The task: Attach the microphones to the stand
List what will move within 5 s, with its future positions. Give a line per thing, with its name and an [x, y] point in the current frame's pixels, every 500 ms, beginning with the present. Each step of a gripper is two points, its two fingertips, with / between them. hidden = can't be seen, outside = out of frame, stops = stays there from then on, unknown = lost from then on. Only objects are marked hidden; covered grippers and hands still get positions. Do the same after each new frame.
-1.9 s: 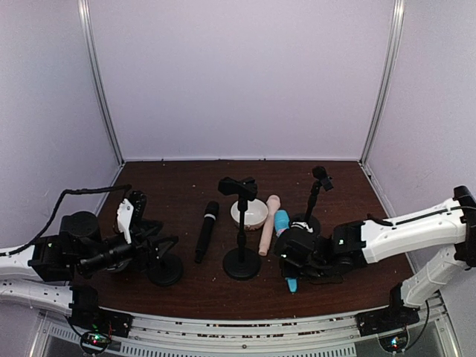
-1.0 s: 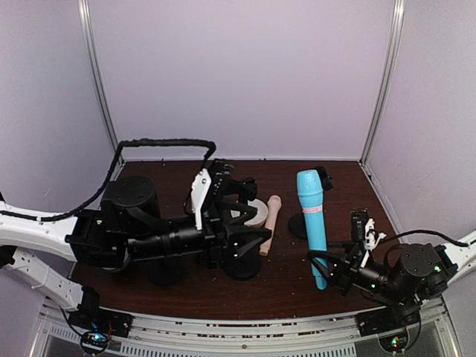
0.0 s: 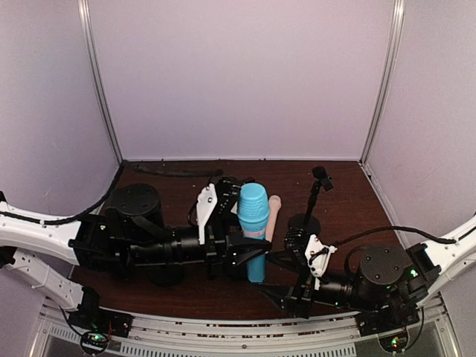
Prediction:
blue microphone: [254, 231] [241, 268] [248, 255] [254, 243] [251, 237] [251, 255] [250, 265] [250, 260] [249, 247] [249, 238] [251, 238]
robot's left gripper: [263, 228]/[269, 242] [247, 265]/[249, 280] [248, 268]/[250, 283] [239, 252]/[245, 282] [236, 250]/[241, 274] [231, 265]/[230, 295] [234, 285]/[231, 300] [235, 283]/[232, 298] [230, 264]/[231, 278] [230, 253]/[234, 273] [232, 260]/[234, 274]
robot's right gripper: [252, 285]/[266, 258] [268, 248]/[279, 217] [245, 273]/[250, 250] [270, 230]/[274, 213] [270, 224]/[272, 208] [269, 256]/[264, 232] [263, 263]/[257, 239] [265, 267]/[258, 222] [241, 243]/[248, 222] [250, 234]/[253, 217] [249, 240]/[255, 212]

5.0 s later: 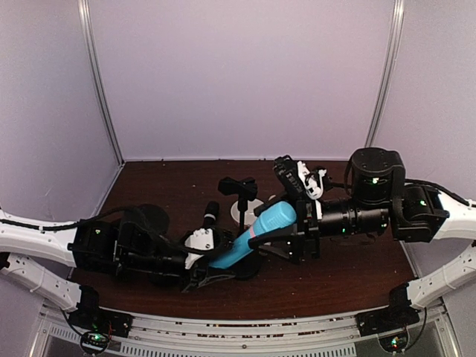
blue microphone: [251, 238] [233, 225] [217, 213] [214, 203] [210, 193] [193, 189] [193, 190] [193, 190] [200, 191] [218, 194] [224, 192]
robot's left gripper: [232, 260]/[234, 273] [204, 241]/[207, 254] [200, 241]/[204, 254] [200, 232]/[205, 244] [205, 228]/[210, 240] [190, 220]/[196, 230] [189, 221]/[195, 232] [190, 221]/[196, 232] [189, 221]/[195, 231] [204, 216]/[210, 227] [219, 216]/[224, 227]
robot's right gripper: [250, 241]/[256, 211] [277, 179]/[289, 162] [272, 183]/[283, 168] [281, 201]/[287, 192] [273, 179]/[281, 166] [252, 199]/[266, 176] [242, 206]/[248, 182] [245, 202]/[249, 183] [248, 197]/[250, 187] stops

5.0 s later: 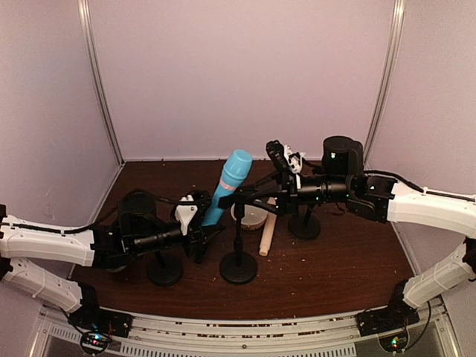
blue microphone: [225, 192] [226, 190] [225, 190] [225, 190] [227, 194] [201, 151] [170, 129] [159, 144] stops
tall black microphone stand with spring clip: [239, 238] [239, 238] [239, 238] [239, 238] [239, 239] [217, 198] [187, 168] [175, 181] stops
robot's left gripper: [219, 216]/[225, 227] [221, 214]/[227, 224] [215, 204]/[228, 225] [227, 177]/[239, 202] [236, 190]/[242, 205] [214, 130]/[224, 141] [156, 119]/[169, 123] [160, 137]/[172, 141] [145, 131]/[168, 135] [129, 142]/[151, 146] [188, 187]/[204, 197]
robot's right gripper: [247, 199]/[249, 190] [245, 201]/[250, 182] [251, 205]/[260, 179] [276, 240]/[282, 214] [278, 250]/[283, 226] [278, 250]/[284, 225] [284, 247]/[291, 222] [283, 250]/[292, 225] [282, 251]/[294, 227] [292, 241]/[312, 221] [289, 244]/[311, 226]

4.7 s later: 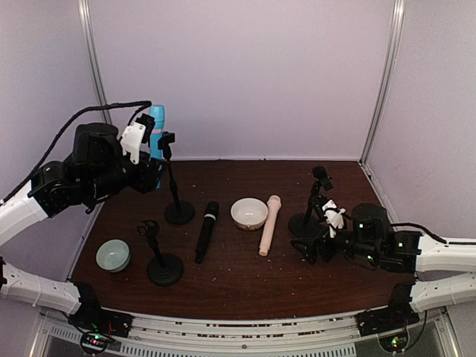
black microphone: [207, 231] [207, 231] [207, 231] [207, 231] [207, 232] [206, 233] [204, 234] [221, 243] [238, 252] [244, 254] [247, 253]
robot's left gripper: [150, 157]/[168, 165] [194, 208]/[211, 219] [198, 230]/[217, 241] [195, 233]/[210, 240] [199, 237]/[211, 241] [199, 242]/[208, 246] [194, 241]/[203, 246] [208, 248]/[213, 258] [222, 257]/[225, 268] [230, 256]/[233, 268] [232, 256]/[234, 268]
robot's right gripper: [292, 242]/[314, 223] [290, 243]/[311, 224] [290, 244]/[311, 225] [289, 246]/[310, 227] [288, 248]/[308, 229] [288, 248]/[308, 228] [292, 232]/[313, 213] [291, 234]/[302, 214] [280, 248]/[290, 231] [269, 245]/[278, 233] [262, 249]/[269, 243]

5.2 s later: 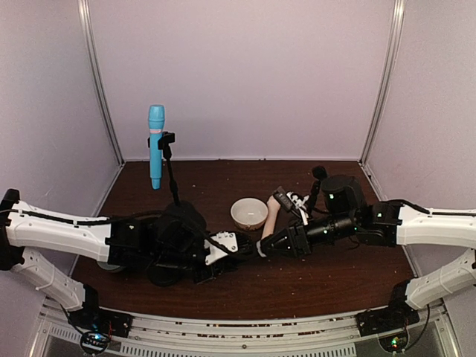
black microphone: [247, 252] [250, 241] [254, 247] [255, 252] [255, 252] [256, 252] [263, 246] [278, 229] [284, 222] stops
short black microphone stand with ring holder: [160, 256] [160, 256] [160, 256] [160, 256] [160, 256] [161, 255] [175, 252] [204, 251] [211, 250] stops
robot's left gripper: [233, 255]/[235, 267] [210, 217]/[223, 240] [132, 187]/[160, 205] [140, 221]/[163, 239] [141, 233]/[163, 245] [150, 236]/[162, 243] [172, 230]/[178, 235] [207, 226]/[213, 232] [206, 221]/[220, 229] [204, 223]/[220, 232] [205, 225]/[215, 230]
robot's right gripper: [263, 248]/[267, 244] [270, 238]/[275, 232] [273, 242]/[278, 235] [271, 248]/[277, 241] [271, 248]/[277, 241] [271, 248]/[277, 241] [279, 248]/[285, 240] [302, 226]/[307, 218] [305, 222]/[311, 214] stops

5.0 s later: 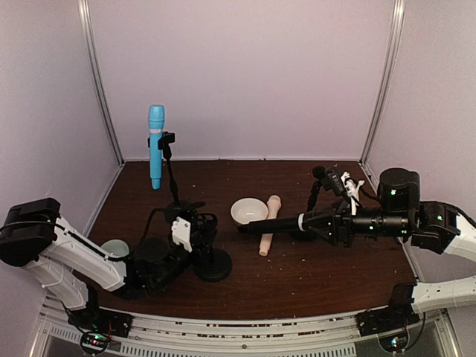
black microphone: [283, 225] [280, 220] [273, 214] [265, 215] [254, 216] [247, 217] [242, 218] [242, 221] [241, 222] [235, 222] [228, 221]
robot's left gripper: [205, 225]/[215, 230] [207, 227]/[214, 230] [209, 228]/[216, 231] [213, 228]/[220, 232] stops
robot's right gripper: [304, 225]/[310, 217] [303, 222]/[309, 214] [295, 212]/[301, 203] [287, 217]/[293, 206] [274, 218]/[280, 205] [265, 222]/[271, 206] [260, 222]/[269, 210] [263, 226]/[272, 215] [262, 232]/[269, 217] [249, 236]/[259, 225] [246, 231]/[257, 221]

